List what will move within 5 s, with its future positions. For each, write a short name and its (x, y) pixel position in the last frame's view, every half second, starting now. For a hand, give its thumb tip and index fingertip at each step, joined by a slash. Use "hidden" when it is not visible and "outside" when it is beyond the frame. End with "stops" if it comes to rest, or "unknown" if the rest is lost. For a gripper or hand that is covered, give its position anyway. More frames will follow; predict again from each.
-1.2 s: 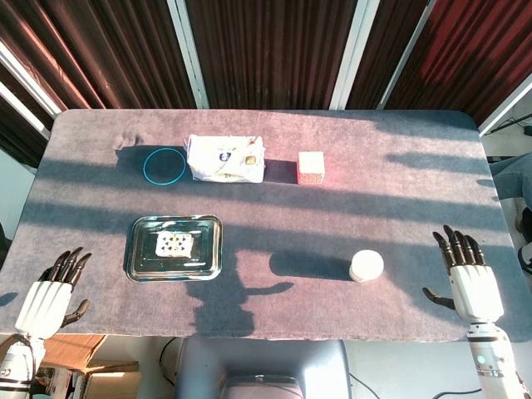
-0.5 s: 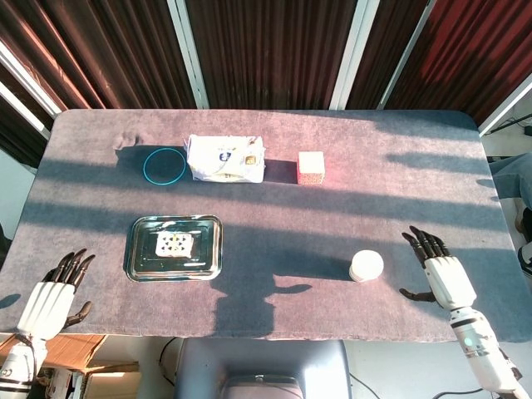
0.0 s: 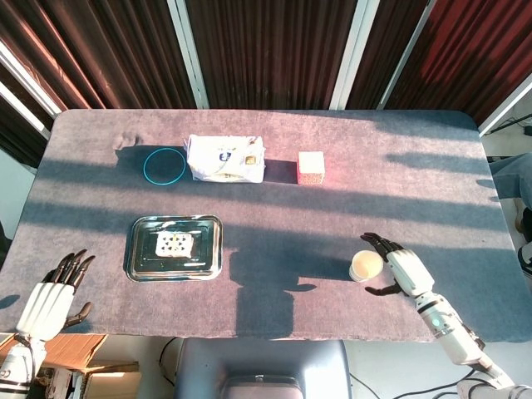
white paper cup: (366, 266) (366, 265) (375, 257) (386, 249) (374, 250) (369, 240) (368, 237) (368, 237) (368, 235) (374, 232) (375, 233)
right robot hand: (366, 288)/(361, 236) (356, 280)/(354, 247) (369, 271)/(362, 242) (384, 264)/(366, 238) (378, 266)/(355, 232) (382, 260)/(365, 215) (380, 254)/(367, 210) (377, 250)/(367, 216) (382, 245)/(364, 220) (391, 238)/(366, 218) (392, 238)/(367, 216)

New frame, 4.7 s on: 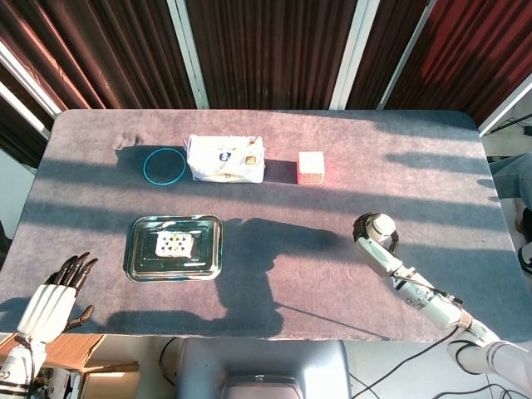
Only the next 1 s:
white paper cup: (378, 230) (373, 234) (362, 242)
robot's right hand: (375, 224) (367, 226) (364, 225)

